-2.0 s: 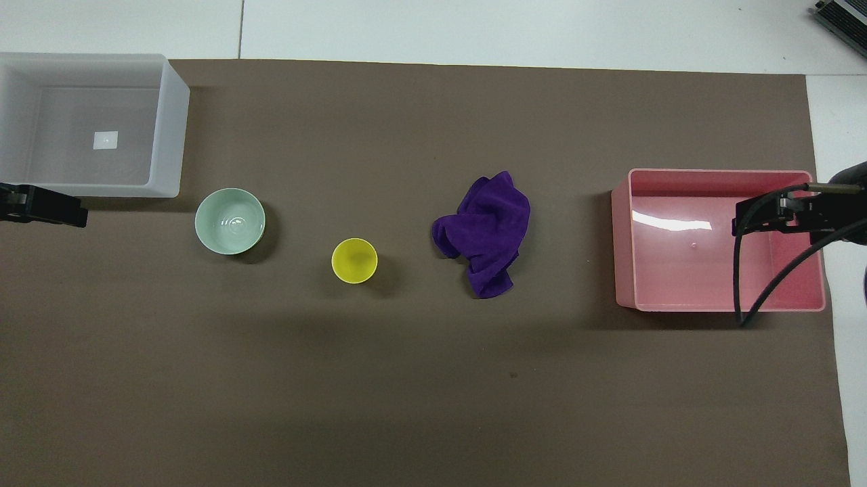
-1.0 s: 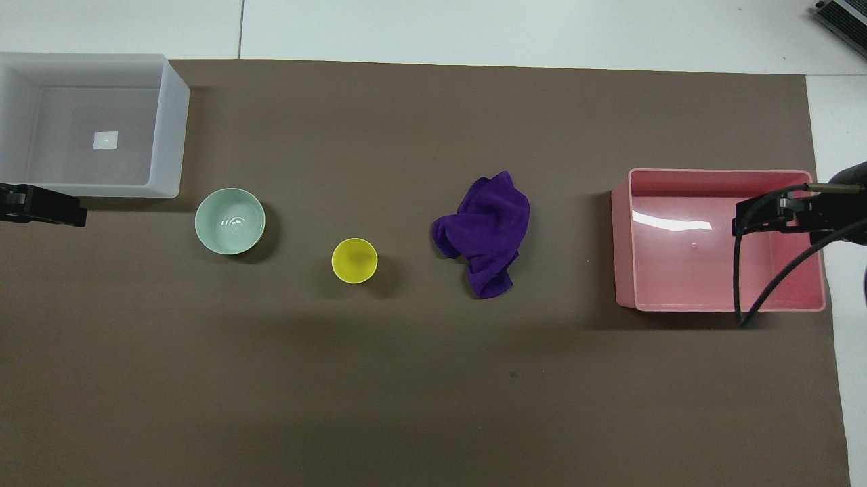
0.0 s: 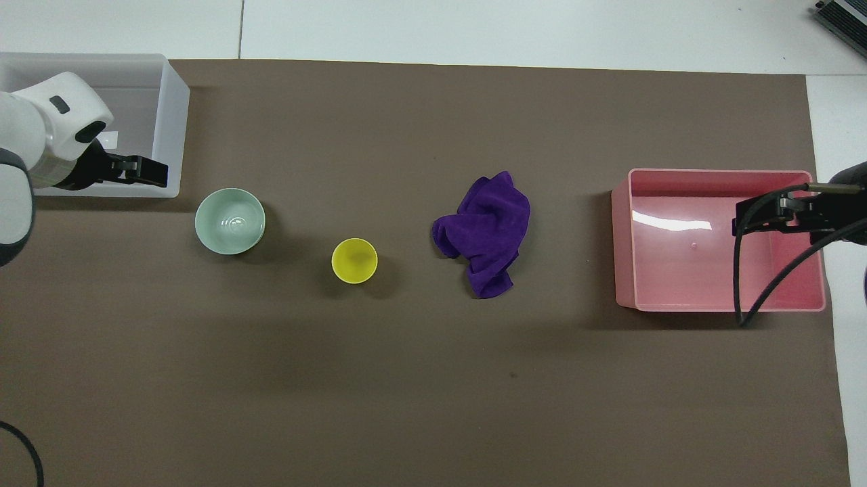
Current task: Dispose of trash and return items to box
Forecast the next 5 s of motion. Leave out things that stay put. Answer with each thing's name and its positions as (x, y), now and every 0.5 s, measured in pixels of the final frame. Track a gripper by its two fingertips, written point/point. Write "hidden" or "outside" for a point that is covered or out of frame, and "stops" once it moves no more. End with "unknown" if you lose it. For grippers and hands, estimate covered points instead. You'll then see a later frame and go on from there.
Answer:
light green bowl: (230, 222) (230, 222) (231, 221) (226, 210) (167, 173) (119, 137) (94, 116) (87, 127) (98, 137) (99, 138) hidden
purple cloth: (484, 233) (484, 233) (484, 233) (484, 233) (484, 233) (484, 233) (484, 233) (484, 232) (488, 230) (519, 229) (569, 223)
robot's left gripper: (159, 177)/(100, 174) (209, 204)/(158, 203) (227, 219)/(192, 219) (205, 210)/(204, 210) (139, 172)/(138, 172) (86, 131)/(85, 132) (57, 123)/(56, 124) (55, 132)/(54, 132) (69, 140)/(63, 142) (82, 111)/(34, 117) (174, 161)/(121, 160)
robot's right gripper: (811, 236)/(737, 228) (811, 236)/(737, 228) (812, 236)/(738, 228) (800, 226)/(730, 217) (687, 209)/(625, 207) (562, 203)/(509, 203) (507, 216)/(461, 224) (510, 221)/(467, 233) (498, 231)/(490, 233) (526, 228)/(524, 228) (567, 222)/(565, 222)

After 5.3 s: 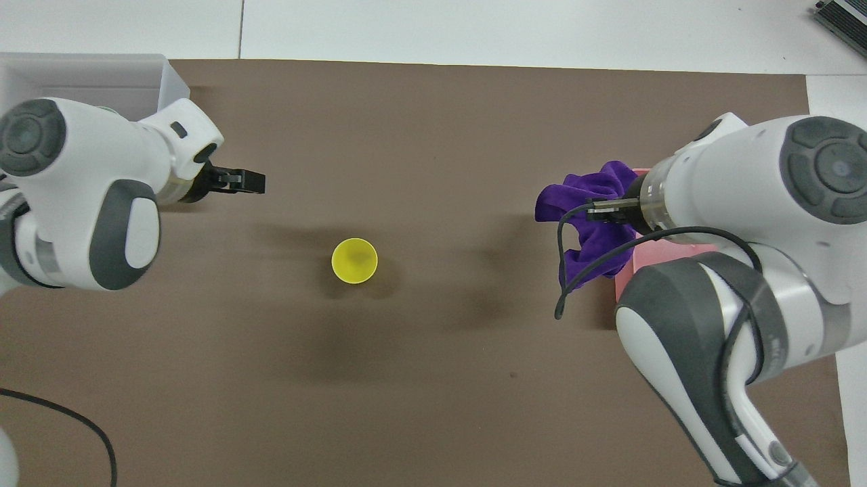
yellow cup: (355, 261) (355, 261) (352, 255) (320, 225) (212, 172) (105, 140) (75, 128) (88, 136) stops
purple cloth: (596, 221) (698, 214) (722, 225) (700, 235) (685, 241) stops
robot's left gripper: (257, 184)/(206, 182) (350, 232)/(301, 226) (353, 256)/(325, 251) (312, 227)/(310, 226) (191, 166)/(189, 166) (57, 134)/(55, 134) (44, 129)/(42, 129) (65, 134)/(62, 134) (77, 129)/(40, 133) (112, 150)/(55, 147) (156, 198)/(93, 191)
robot's right gripper: (611, 214)/(608, 214) (717, 206)/(714, 206) (748, 219)/(746, 219) (717, 227)/(715, 227) (716, 230)/(686, 230) (699, 221)/(646, 216) (753, 223)/(689, 216) (820, 233)/(746, 225) (828, 238)/(753, 232) stops

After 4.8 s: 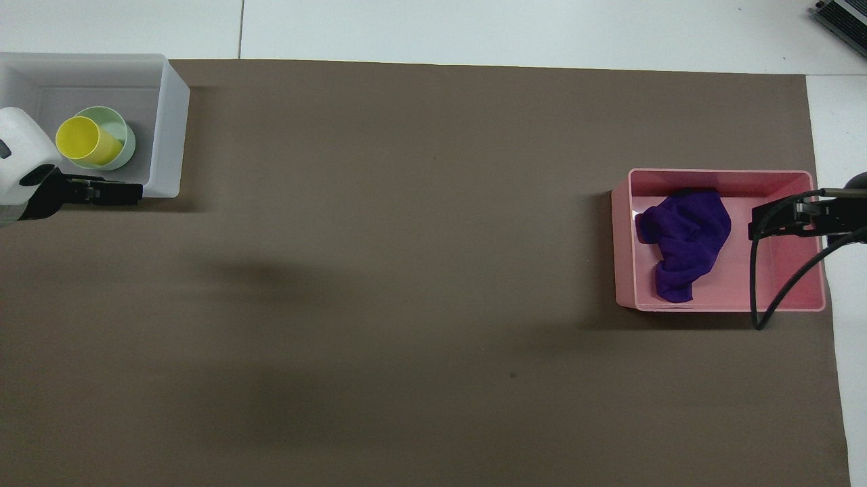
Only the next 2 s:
robot's left gripper: (134, 188)/(74, 180) (159, 194)/(93, 186) (137, 191)/(67, 182) (134, 195)/(64, 188) (110, 194)/(37, 188)

